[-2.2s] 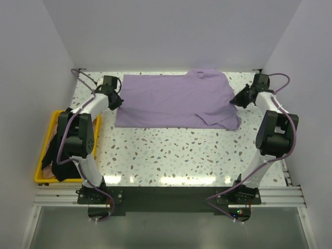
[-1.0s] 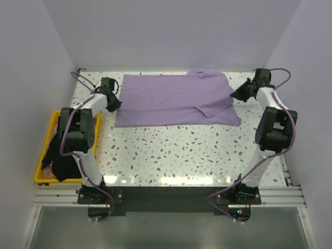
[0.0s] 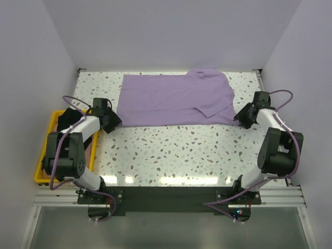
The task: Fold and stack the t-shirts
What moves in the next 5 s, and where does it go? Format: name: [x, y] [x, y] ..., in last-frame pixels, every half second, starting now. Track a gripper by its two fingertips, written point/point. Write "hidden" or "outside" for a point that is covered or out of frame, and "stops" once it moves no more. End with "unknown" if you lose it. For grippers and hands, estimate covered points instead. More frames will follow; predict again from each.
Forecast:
purple t-shirt: [177, 99] [178, 100] [178, 101] [179, 105] [179, 117] stops
robot's left gripper: [115, 128]/[121, 123] [118, 127]/[123, 122] [119, 125]/[119, 125] [115, 129]/[115, 129] [111, 142]/[112, 141] [106, 132]/[115, 125] [121, 115]/[131, 110] [124, 111]/[134, 108] [125, 113]/[135, 111] stops
robot's right gripper: [234, 120]/[239, 125] [232, 121]/[237, 127] [236, 120]/[236, 120] [242, 129]/[242, 129] [242, 143]/[243, 146] [233, 135]/[242, 143] [216, 135]/[223, 138] [215, 136]/[221, 139] [217, 136]/[219, 138] [217, 129]/[217, 129] [214, 119]/[214, 119]

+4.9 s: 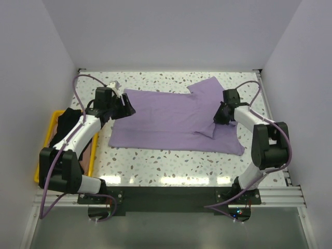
robot's left gripper: [125, 114]/[135, 111] [125, 115]/[135, 112] [126, 115]/[136, 113] [126, 115]/[136, 113] [126, 116]/[136, 114] [126, 116]/[136, 114] [126, 116]/[136, 114] [126, 117]/[136, 114] [127, 119]/[137, 116] [129, 133]/[137, 128] [126, 137]/[133, 132]
robot's right gripper: [215, 122]/[215, 122] [212, 114]/[212, 114] [208, 110]/[213, 113] [210, 119]/[216, 121] [207, 123]/[210, 125] [204, 116]/[204, 116] [198, 113]/[198, 113] [193, 115]/[194, 115] [189, 114]/[200, 114] [203, 124]/[216, 128] [214, 132]/[224, 140]

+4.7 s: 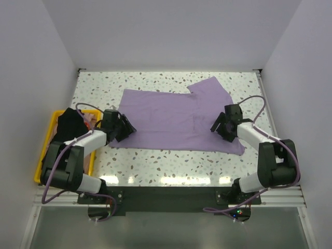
purple t-shirt: [178, 119] [178, 123] [178, 127] stops
robot's left gripper: [128, 136]/[135, 130] [123, 143]/[130, 137] [118, 139]/[127, 131] [120, 87]/[127, 84] [121, 93]/[126, 92] [122, 96]/[127, 95] [125, 96]/[125, 95] [126, 95]/[126, 95] [126, 94]/[127, 94] [126, 94]/[126, 94] [124, 94]/[124, 94]
robot's right gripper: [212, 131]/[222, 138] [218, 137]/[227, 145] [218, 135]/[228, 143] [211, 90]/[220, 94] [208, 89]/[217, 93] [208, 88]/[217, 91] [210, 85]/[219, 88] [214, 85]/[221, 86] [212, 86]/[216, 87] [214, 87]/[214, 87] [223, 77]/[223, 77]

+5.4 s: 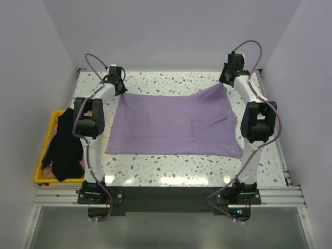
purple t-shirt: [176, 123] [174, 124] [173, 127] [173, 130] stops
robot's left gripper: [121, 91]/[122, 91] [119, 90]/[119, 90] [116, 95]/[116, 95] [114, 102]/[114, 101] [113, 109]/[113, 108] [109, 120]/[115, 117] [112, 121]/[117, 117] [121, 113]/[126, 110] stops
robot's right gripper: [223, 80]/[223, 80] [226, 88]/[226, 88] [229, 103]/[229, 103] [229, 110]/[229, 110] [229, 117]/[229, 117] [226, 129]/[226, 129] [222, 128]/[227, 131] [204, 119]/[211, 121] [198, 121]/[206, 122] [201, 125]/[201, 125] [198, 130]/[199, 130]

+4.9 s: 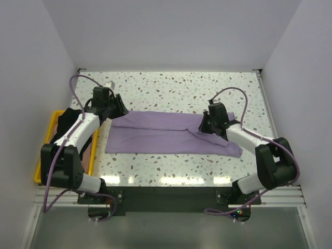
robot's left gripper: [122, 113]/[128, 112] [122, 113]/[128, 112] [122, 114]/[128, 112] [123, 125]/[128, 123] [115, 127]/[121, 123] [115, 127]/[120, 123] [116, 122]/[116, 122] [113, 127]/[115, 126] [112, 124]/[118, 120] [116, 133]/[117, 133] [120, 134]/[120, 134]
robot's right gripper: [199, 128]/[200, 128] [193, 139]/[194, 140] [188, 139]/[192, 140] [199, 136]/[206, 138] [203, 134]/[210, 136] [206, 135]/[213, 137] [206, 135]/[213, 137] [208, 136]/[215, 139] [210, 137]/[219, 140] [211, 138]/[219, 142] [212, 136]/[220, 140]

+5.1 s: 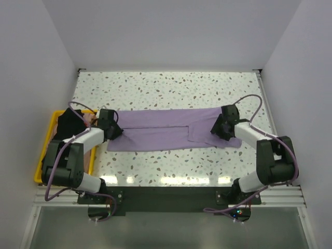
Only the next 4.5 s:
purple t-shirt: [174, 129] [175, 121] [176, 123] [177, 128] [179, 128] [182, 129] [185, 129] stops
robot's left gripper: [121, 134]/[121, 134] [135, 143]/[135, 143] [161, 163]/[162, 163] [163, 147]/[168, 147] [155, 149]/[160, 150] [163, 151]/[166, 152] [174, 158]/[178, 158] [172, 156]/[177, 156] [161, 150]/[167, 150] [151, 158]/[157, 158]
robot's right gripper: [213, 133]/[220, 137] [209, 101]/[217, 104] [196, 91]/[207, 91] [196, 89]/[211, 89] [191, 97]/[204, 100] [190, 98]/[203, 99] [191, 95]/[206, 95] [199, 102]/[212, 103] [199, 105]/[205, 107] [199, 107]/[203, 108]

